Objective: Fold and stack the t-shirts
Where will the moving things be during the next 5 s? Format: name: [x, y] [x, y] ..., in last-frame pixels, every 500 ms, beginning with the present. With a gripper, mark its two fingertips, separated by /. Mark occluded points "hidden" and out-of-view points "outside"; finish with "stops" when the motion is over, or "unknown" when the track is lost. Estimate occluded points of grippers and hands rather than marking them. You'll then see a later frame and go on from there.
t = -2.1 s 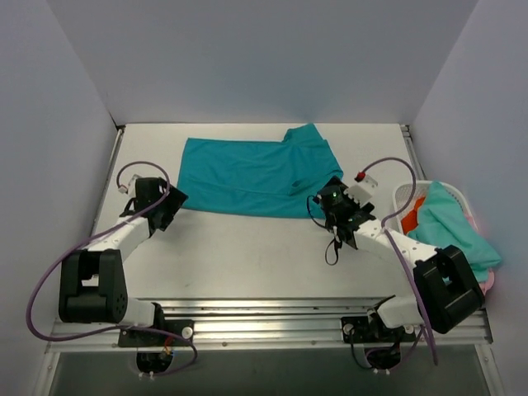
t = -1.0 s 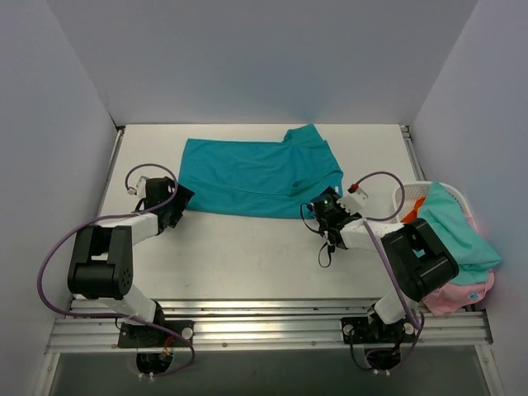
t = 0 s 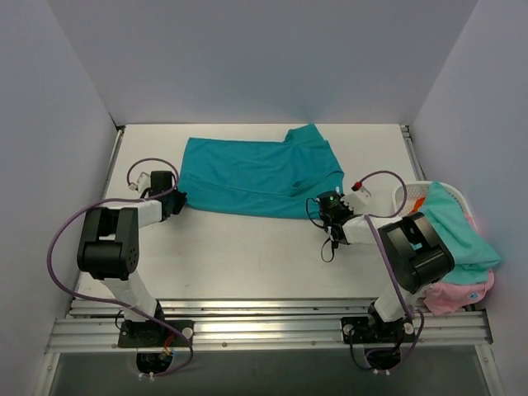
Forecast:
teal t-shirt: [262, 176] [263, 190] [263, 216] stops
robot's left gripper: [184, 200]/[184, 200] [180, 218]/[180, 218] [169, 246]/[180, 226] [167, 235]/[181, 213] [178, 195]/[193, 177] [174, 187]/[188, 169] [175, 185]/[189, 167] [175, 187]/[190, 169] [173, 186]/[188, 168] [170, 182]/[185, 164] [179, 179]/[194, 162]
robot's right gripper: [330, 211]/[330, 211] [338, 218]/[338, 218] [343, 225]/[362, 245] [340, 206]/[361, 226] [315, 152]/[337, 165] [311, 144]/[332, 155] [305, 153]/[324, 162] [313, 160]/[314, 161] stops

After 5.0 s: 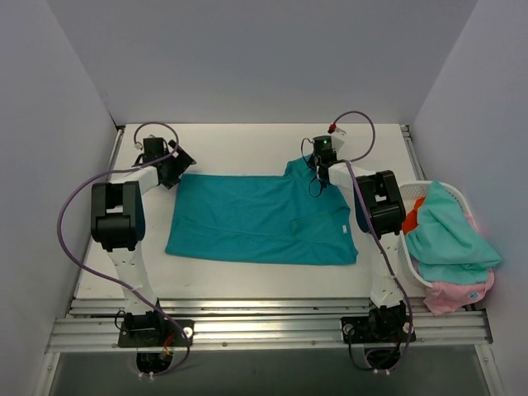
teal t-shirt: [263, 217] [263, 217] [263, 217] [263, 216] [263, 218] [262, 223] [263, 232] stops
robot's left gripper: [179, 179]/[195, 162] [189, 176]/[193, 171] [192, 173]/[192, 173] [189, 174]/[189, 174] [186, 167]/[186, 166] [181, 189]/[181, 189] [172, 238]/[192, 223] [170, 227]/[191, 209] [181, 240]/[202, 222] [179, 256]/[198, 240] [180, 247]/[198, 232]
robot's right gripper: [313, 161]/[313, 161] [314, 161]/[314, 161] [314, 160]/[314, 160] [318, 160]/[318, 160] [324, 150]/[324, 150] [323, 180]/[323, 180] [322, 222]/[345, 237] [317, 193]/[340, 210] [312, 190]/[336, 206] stops

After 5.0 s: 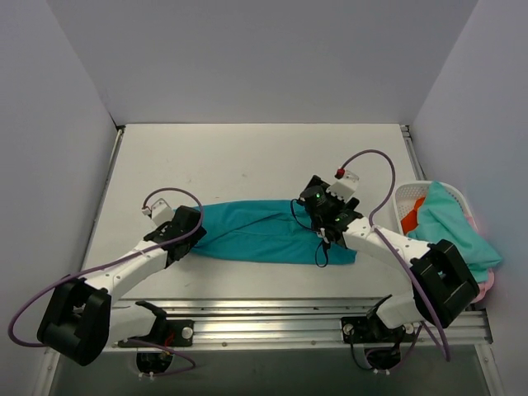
teal t-shirt: [263, 232] [263, 232] [263, 232] [263, 232] [263, 232] [263, 232] [263, 232] [262, 231] [257, 227] stops
robot's left gripper: [180, 245]/[198, 230] [178, 237]/[195, 221] [185, 243]/[202, 229] [191, 236]/[198, 230] [188, 244]/[203, 232] [192, 245]/[198, 240] [195, 244]/[195, 244] [182, 215]/[182, 215] [191, 174]/[191, 174] [189, 171]/[189, 171] [177, 205]/[177, 205]

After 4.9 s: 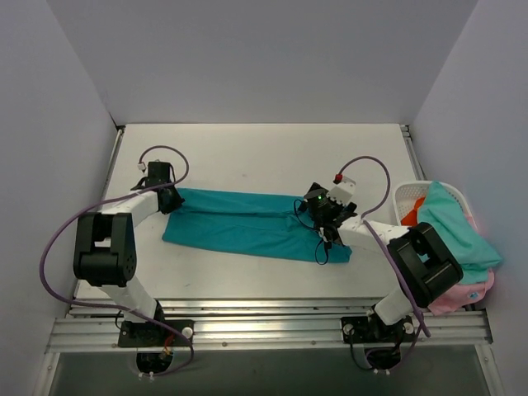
teal t-shirt: [257, 224] [252, 224] [252, 224] [251, 224] [224, 213] [226, 200] [241, 181] [245, 177] stops
robot's left gripper: [178, 206]/[178, 206] [157, 216]/[177, 203] [142, 198]/[164, 179] [142, 196]/[164, 177] [141, 196]/[163, 177] [142, 196]/[164, 177] [141, 194]/[163, 175] [142, 200]/[164, 180] [140, 201]/[162, 182] stops
robot's right gripper: [309, 202]/[333, 215] [310, 204]/[334, 216] [310, 200]/[333, 215] [308, 220]/[328, 233] [292, 205]/[292, 205] [285, 143]/[286, 143] [309, 122]/[327, 136] [269, 136]/[291, 151] [184, 223]/[208, 228] [170, 217]/[193, 224] [184, 223]/[184, 223]

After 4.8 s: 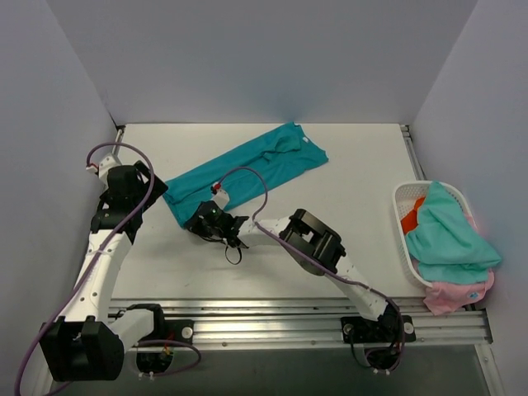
teal t-shirt: [245, 175] [255, 179] [276, 190] [291, 200] [293, 202] stops
robot's left gripper: [138, 202]/[160, 182] [138, 201]/[160, 181] [157, 202]/[178, 184] [219, 231]/[245, 224] [215, 269]/[242, 266] [240, 258]/[264, 253] [257, 250]/[279, 245] [257, 251]/[279, 246] [259, 255]/[275, 251] [261, 264]/[276, 261] [271, 264]/[271, 264]
robot's right gripper: [184, 224]/[184, 224] [196, 226]/[196, 226] [278, 258]/[278, 258] [313, 268]/[316, 271] [306, 263]/[327, 281] [311, 267]/[328, 281] [312, 259]/[321, 267] [303, 260]/[314, 268] [309, 268]/[309, 268] stops

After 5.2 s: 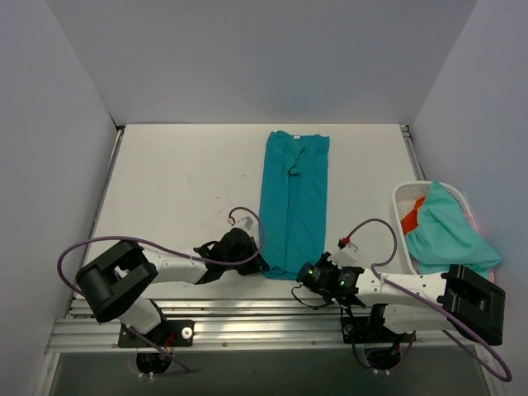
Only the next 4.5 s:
teal t-shirt: [294, 206] [293, 203] [294, 187] [295, 184] [296, 181] [296, 181] [296, 179] [296, 179] [296, 177] [295, 174]
robot's left gripper: [269, 266]/[269, 266] [261, 254]/[261, 254] [270, 209]/[270, 209] [278, 189]/[279, 189] [257, 165]/[273, 155] [237, 174]/[255, 163] [239, 211]/[259, 201] [236, 206]/[256, 195] [233, 203]/[251, 192] [232, 204]/[251, 193]
robot's right gripper: [309, 271]/[309, 271] [305, 257]/[305, 257] [314, 224]/[314, 224] [314, 200]/[314, 200] [312, 159]/[333, 173] [317, 169]/[342, 183] [309, 200]/[309, 200] [298, 201]/[298, 201] [297, 197]/[297, 197] [302, 177]/[302, 177]

